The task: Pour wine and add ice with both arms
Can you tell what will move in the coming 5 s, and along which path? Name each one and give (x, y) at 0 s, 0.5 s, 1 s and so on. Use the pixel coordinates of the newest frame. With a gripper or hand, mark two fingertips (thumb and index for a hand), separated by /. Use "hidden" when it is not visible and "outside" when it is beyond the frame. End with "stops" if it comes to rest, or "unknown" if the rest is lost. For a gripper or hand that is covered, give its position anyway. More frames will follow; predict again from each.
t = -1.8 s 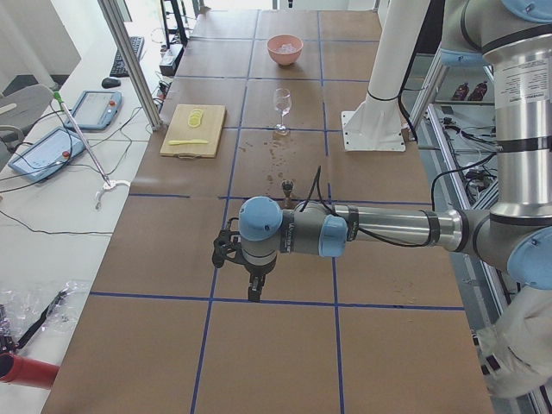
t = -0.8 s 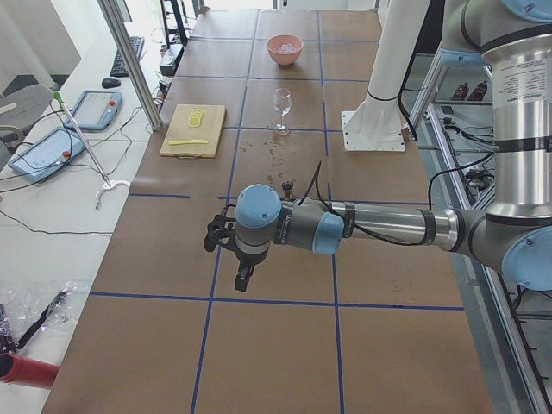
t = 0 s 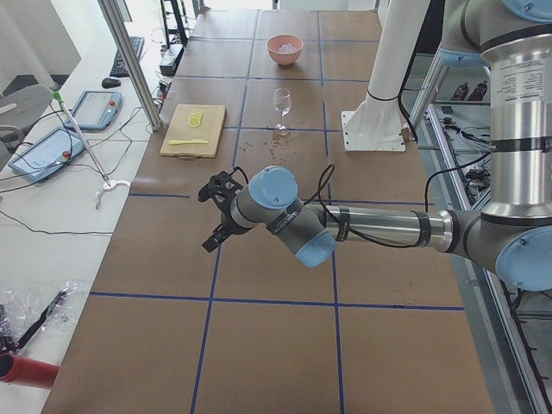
robot's left gripper: (209, 244)/(231, 222) (206, 212)/(230, 194) (216, 178)/(234, 160) (242, 173)/(253, 156) (263, 180)/(271, 162) (271, 188)/(278, 170) (275, 194)/(281, 176) (279, 199)/(285, 181) (282, 204)/(287, 187) (283, 202)/(286, 192) (284, 201)/(287, 193)

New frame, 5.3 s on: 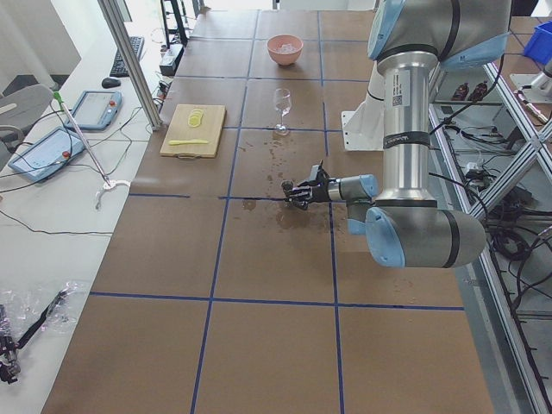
steel jigger: (287, 193) (288, 185) (288, 176) (288, 167) (286, 158) (284, 148) (281, 139) (275, 131) (269, 123) (270, 116) (271, 109)
robot's left gripper: (285, 200)/(287, 193) (284, 196)/(286, 192) (284, 188)/(286, 184) (283, 167)/(286, 164) (281, 145)/(283, 142) (280, 143)/(282, 140) (278, 144)/(280, 141) (269, 140)/(271, 138) (266, 132)/(269, 129) (263, 116)/(265, 114) (265, 109)/(268, 107)

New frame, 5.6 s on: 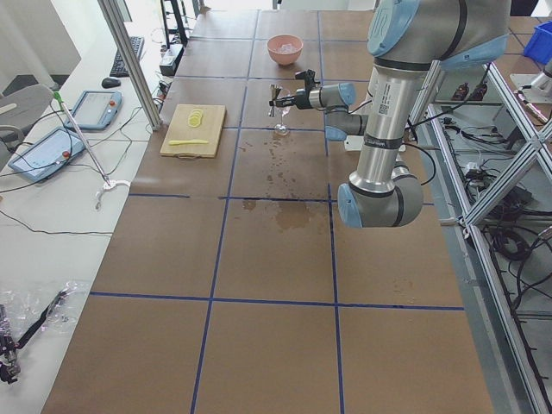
steel jigger: (273, 100) (273, 96) (272, 93) (271, 91) (269, 89) (268, 91) (270, 91) (273, 91) (274, 88) (275, 83) (274, 92)
hand on the left: outside outside outside outside (19, 365)/(29, 369) (28, 380)/(31, 386) outside outside outside outside outside
robot's left gripper: (270, 104)/(273, 104) (270, 97)/(273, 98) (269, 95)/(271, 97) (268, 90)/(270, 93) (266, 91)/(268, 94) (265, 92)/(267, 96) (268, 95)/(269, 99) (271, 93)/(272, 97) (272, 89)/(274, 93) (273, 84)/(275, 87) (273, 91)/(274, 94)

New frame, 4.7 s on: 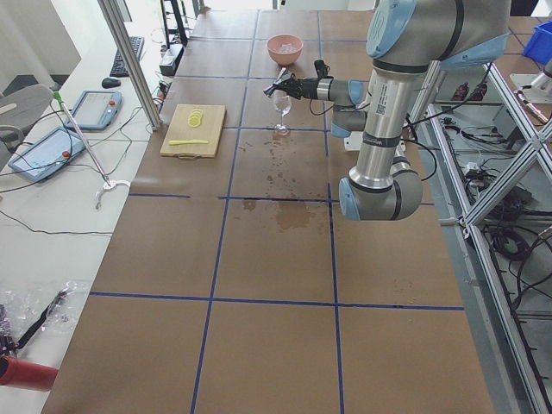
steel jigger: (275, 82) (274, 96) (273, 111) (277, 127) (282, 144) (282, 157) (283, 170) (283, 182) (282, 186) (281, 190) (280, 193)
robot's left gripper: (274, 84)/(275, 87) (272, 95)/(274, 98) (271, 114)/(272, 117) (274, 132)/(276, 133) (278, 146)/(281, 146) (278, 159)/(282, 158) (279, 176)/(282, 173) (281, 186)/(284, 182) (279, 196)/(282, 193) stops

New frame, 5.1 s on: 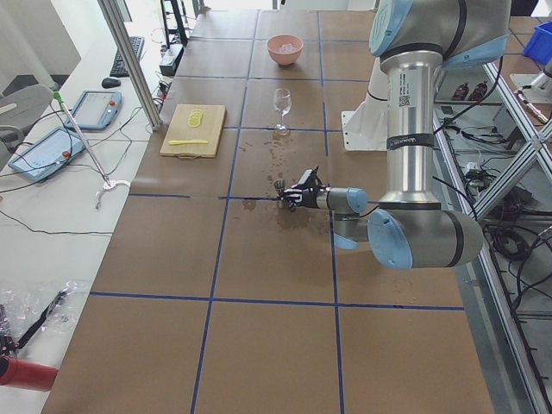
hand on the right: outside outside outside outside outside (525, 400)/(523, 408) (527, 349)/(522, 355) (528, 298)/(522, 301) outside outside outside
robot's left gripper: (278, 197)/(281, 194) (278, 198)/(281, 193) (276, 200)/(283, 188) (271, 198)/(280, 180) (269, 186)/(279, 168) (253, 177)/(266, 161) (211, 180)/(229, 169) (175, 189)/(195, 179) (150, 212)/(177, 205) (155, 265)/(180, 244) (210, 292)/(221, 262)

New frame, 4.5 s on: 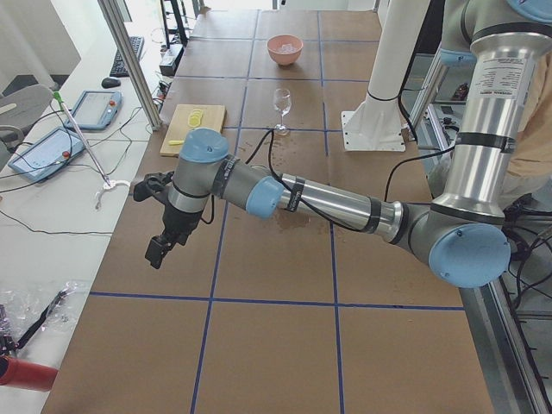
ice cube: (285, 49) (285, 49) (285, 49) (285, 49) (285, 49) (285, 49) (285, 49) (285, 49) (285, 49) (280, 45) (272, 38)
hand on the right: outside outside (480, 134)/(475, 137) (473, 105)/(466, 109) (462, 83)/(455, 87) (446, 69)/(439, 75) (431, 56)/(424, 62) outside outside outside outside
robot's left gripper: (157, 266)/(181, 245) (213, 293)/(223, 263) (241, 298)/(247, 266) (245, 301)/(252, 269) (242, 300)/(251, 268) stops
robot's right gripper: (284, 9)/(282, 3) (284, 9)/(282, 3) (283, 8)/(281, 2) (281, 15)/(280, 10) (281, 31)/(279, 23) (281, 42)/(281, 34) (284, 50)/(283, 42) (285, 54)/(285, 47) (285, 53)/(285, 50) (283, 50)/(283, 47) (271, 41)/(270, 39)

